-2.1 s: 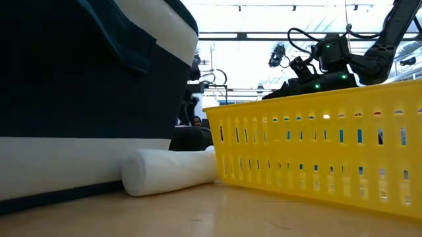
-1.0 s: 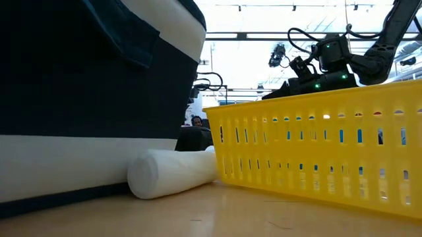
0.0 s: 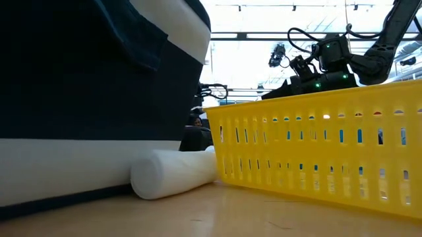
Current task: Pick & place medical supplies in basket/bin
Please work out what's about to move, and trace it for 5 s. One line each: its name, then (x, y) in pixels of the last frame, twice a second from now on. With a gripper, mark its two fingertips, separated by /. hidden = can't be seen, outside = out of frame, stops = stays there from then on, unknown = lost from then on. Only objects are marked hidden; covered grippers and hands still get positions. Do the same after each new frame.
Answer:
navy and white tote bag: (90, 99) (93, 100) (95, 100) (99, 102) (104, 103) stops
yellow plastic basket: (326, 146) (327, 146) (329, 146) (332, 146) (338, 147) stops
white gauze roll: (175, 172) (182, 173) (188, 173) (196, 174) (217, 176) (233, 176) stops
white gauze roll: hidden hidden hidden hidden hidden hidden hidden hidden (239, 59) (255, 38) (272, 16)
robot's left gripper: (194, 139)/(188, 141) (193, 150)/(185, 151) (195, 145)/(188, 148) (198, 146)/(192, 149) (195, 149)/(191, 150) (190, 150)/(190, 150) (195, 134)/(194, 134) (214, 89)/(214, 89) (247, 55)/(247, 55) (259, 0)/outside (273, 9)/(273, 9)

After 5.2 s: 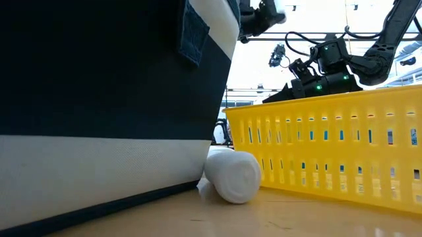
white gauze roll: (278, 8) (259, 17) (239, 26) (235, 29) (237, 21) (253, 29) (273, 42) (293, 55) (301, 67) (342, 136) (367, 177)
robot's left gripper: (278, 19)/(278, 19) (258, 32)/(258, 32) (238, 38)/(238, 37) (238, 37)/(238, 37) (238, 32)/(237, 31) (264, 40)/(263, 39) (266, 68)/(265, 67) (269, 87)/(268, 86) (281, 86)/(267, 82) (288, 86)/(269, 79) (281, 54)/(269, 51)

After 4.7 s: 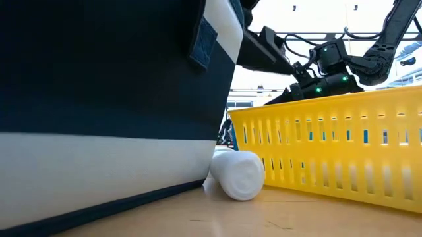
navy and white tote bag: (111, 102) (111, 102) (111, 102) (106, 102) (97, 100) (91, 98) stops
robot's left gripper: (291, 77)/(275, 74) (268, 44)/(257, 41) (184, 46)/(184, 46) (145, 82)/(145, 81) (104, 95)/(104, 95) (78, 89)/(78, 89) (155, 42)/(155, 42) outside (218, 29)/(218, 29) (213, 61)/(213, 61) (211, 67)/(211, 67)
robot's right gripper: (264, 106)/(266, 105) (263, 105)/(266, 105) (263, 105)/(266, 105) (263, 105)/(266, 105) (263, 105)/(266, 105) (263, 104)/(265, 105) (260, 101)/(262, 101) (258, 95)/(259, 97) (256, 94)/(255, 96) (253, 105)/(251, 105) (251, 75)/(240, 83)

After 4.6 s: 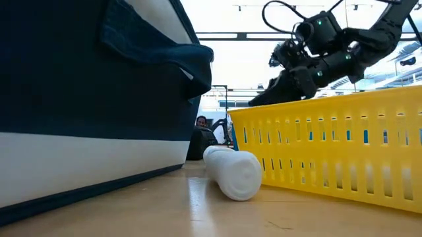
yellow plastic basket: (344, 147) (344, 147) (344, 147) (344, 147) (344, 147) (344, 147) (345, 147) (349, 147) (354, 147) (367, 143) (386, 137)
white gauze roll: (369, 178) (369, 178) (369, 178) (369, 178) (369, 178) (369, 178) (371, 177) (378, 176) (386, 174) (395, 168) (405, 159)
robot's right gripper: (251, 103)/(249, 103) (255, 66)/(242, 76) (305, 70)/(291, 79) (363, 93)/(330, 112) (389, 88)/(356, 108) (394, 56)/(386, 61) outside outside outside outside outside

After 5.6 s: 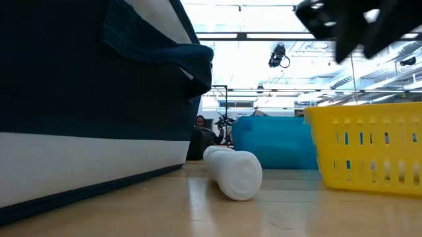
yellow plastic basket: (389, 147) (389, 147) (390, 147) (396, 149) (391, 148) (387, 147) (384, 147) (385, 147) (382, 147) stops
white gauze roll: (236, 174) (236, 174) (236, 174) (236, 174) (257, 172) (278, 170) (295, 168) (307, 166) (300, 165) (302, 165) (299, 163)
white gauze roll: (399, 170) (399, 170) (398, 169) (407, 167) (402, 167) (396, 166) (394, 166) (395, 165) (393, 165) (390, 163) (388, 163)
blue plastic bin: (300, 142) (300, 142) (300, 142) (300, 142) (300, 142) (300, 142) (299, 142) (298, 142) (293, 142) (289, 142) (289, 142)
robot's right gripper: (361, 57)/(333, 63) (300, 100)/(255, 86) (268, 125)/(232, 102) (279, 149)/(224, 125) (277, 173)/(217, 146) (259, 186)/(222, 168) (251, 175)/(235, 167) (311, 180)/(262, 166) (314, 165)/(269, 154) (312, 167)/(272, 155) (299, 162)/(293, 161)

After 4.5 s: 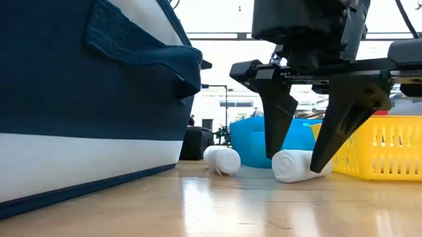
white gauze roll: (302, 165) (299, 163) (296, 151) (306, 99) (362, 89) (394, 133) (394, 137) stops
robot's right gripper: (312, 167)/(272, 155) (299, 162)/(293, 161) (288, 154)/(286, 153) (291, 83)/(290, 83) (353, 83)/(352, 83) (382, 134)/(376, 133) (388, 133)/(356, 130) (351, 96)/(325, 92) (276, 64)/(252, 58) (264, 118)/(230, 100) (249, 146)/(216, 126)

